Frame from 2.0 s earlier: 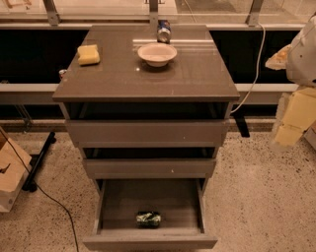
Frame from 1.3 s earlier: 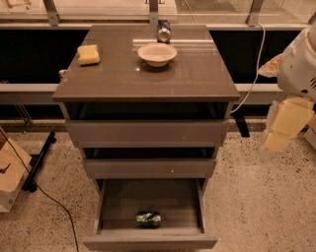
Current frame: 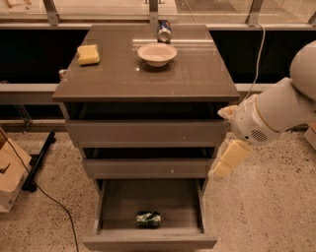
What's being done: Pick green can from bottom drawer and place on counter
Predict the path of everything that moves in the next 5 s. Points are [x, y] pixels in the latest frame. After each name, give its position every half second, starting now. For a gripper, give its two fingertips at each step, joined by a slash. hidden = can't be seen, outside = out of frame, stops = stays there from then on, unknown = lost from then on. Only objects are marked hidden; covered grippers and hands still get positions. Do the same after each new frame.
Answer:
robot gripper: [214, 177]/[219, 113] [195, 185]/[205, 125] [179, 193]/[189, 139] [170, 198]/[180, 148] [165, 200]/[176, 152] [161, 203]/[171, 156] [156, 207]/[166, 162] [155, 211]/[165, 168] [156, 216]/[166, 176] [153, 218]/[163, 178] [149, 220]/[159, 181]

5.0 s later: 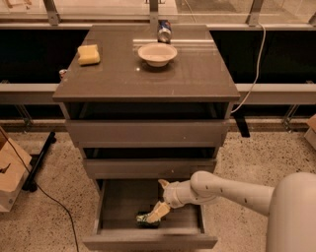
green can: [149, 220] [149, 220] [149, 220] [149, 220] [149, 220] [149, 220] [148, 220] [141, 225] [127, 225] [116, 225] [114, 227]
robot gripper: [149, 220]/[159, 181] [150, 222]/[160, 185] [151, 222]/[161, 189] [151, 222]/[162, 192] [150, 223]/[161, 195] [149, 224]/[161, 199] [150, 225]/[155, 211] [144, 230]/[147, 215] [133, 229]/[131, 213] [125, 229]/[119, 211] [123, 230]/[115, 212]

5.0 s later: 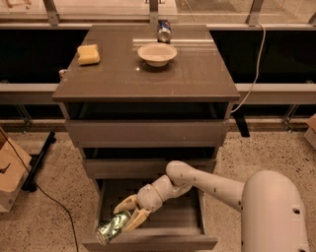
green can: [114, 227] [114, 227] [116, 222] [120, 210] [125, 188] [124, 180] [126, 176] [132, 165] [138, 149] [145, 128] [149, 106]
robot gripper: [123, 230]/[115, 212] [123, 231]/[115, 212] [124, 229]/[120, 206] [127, 218]/[126, 194] [132, 196]/[132, 172] [131, 188]/[132, 163] [133, 184]/[134, 158] [138, 173]/[139, 149] [144, 157]/[146, 133] [150, 135]/[153, 112] [154, 114]/[157, 91]

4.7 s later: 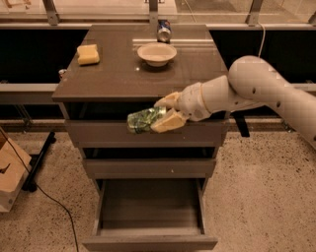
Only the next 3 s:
green can: [147, 120] [150, 100] [151, 83] [151, 68] [155, 61] [160, 62] [162, 69]
robot gripper: [152, 127]/[155, 105] [155, 108]/[158, 83] [155, 91]/[160, 66] [155, 77]/[161, 51] [157, 69]/[166, 46] [161, 68]/[172, 49] [164, 74]/[174, 60]

